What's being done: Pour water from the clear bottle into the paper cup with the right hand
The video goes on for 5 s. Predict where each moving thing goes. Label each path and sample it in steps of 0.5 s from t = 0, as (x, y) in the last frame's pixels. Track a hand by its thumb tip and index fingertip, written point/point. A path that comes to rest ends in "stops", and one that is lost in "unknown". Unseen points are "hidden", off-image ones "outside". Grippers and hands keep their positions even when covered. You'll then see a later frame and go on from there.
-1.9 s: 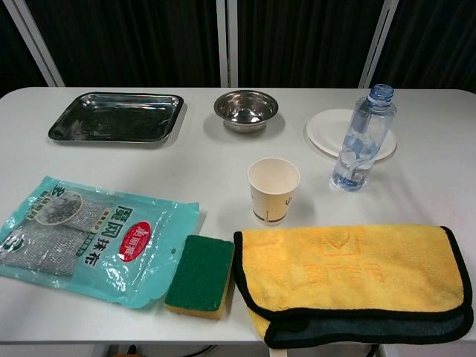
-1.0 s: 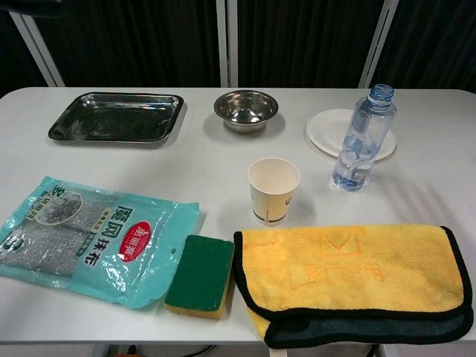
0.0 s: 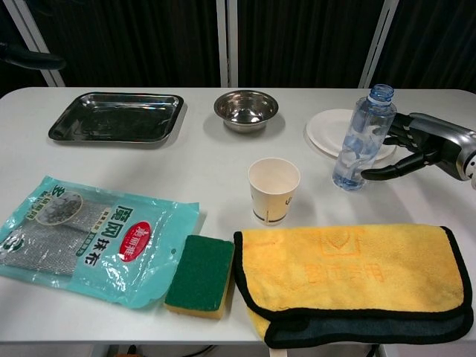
clear plastic bottle: (364, 141) (357, 139) (359, 138) (361, 137) (369, 123) (384, 90) (370, 108) (347, 142) (329, 151) (325, 147) (323, 144)
right robot hand: (361, 174)/(362, 119) (344, 162)/(350, 106) (345, 147)/(348, 103) (348, 139)/(348, 111) (356, 124)/(356, 99) (369, 96)/(365, 70) (357, 119)/(346, 88) (336, 158)/(323, 116) (319, 171)/(307, 126) (319, 169)/(301, 126) (320, 165)/(297, 126)
left robot hand: (65, 63)/(83, 0) (60, 65)/(80, 0) (65, 70)/(88, 4) (63, 71)/(86, 5) (49, 65)/(69, 1) (16, 57)/(30, 0) outside outside outside outside outside

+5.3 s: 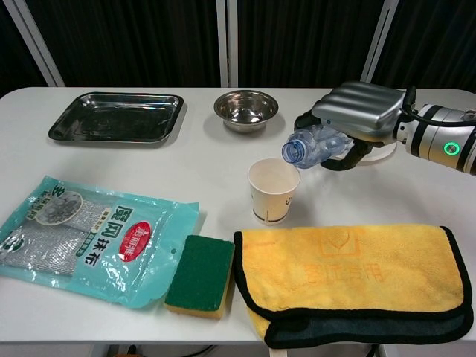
clear plastic bottle: (322, 143) (320, 141) (317, 141) (314, 141) (312, 137) (312, 133) (311, 120) (308, 101) (350, 102) (361, 132) (360, 144)
right robot hand: (321, 163)/(295, 126) (319, 158)/(292, 124) (318, 155)/(289, 123) (316, 154)/(286, 123) (314, 150)/(284, 119) (314, 146)/(284, 116) (308, 137)/(284, 100) (298, 125)/(283, 77) (335, 112)/(326, 81) (347, 136)/(342, 107) (347, 150)/(342, 120)

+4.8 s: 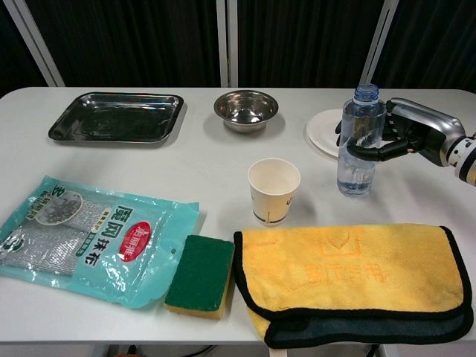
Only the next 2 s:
right robot hand: (347, 148)/(341, 118) (348, 152)/(342, 122) (350, 156)/(343, 113) (369, 163)/(360, 99) (393, 167)/(382, 97)

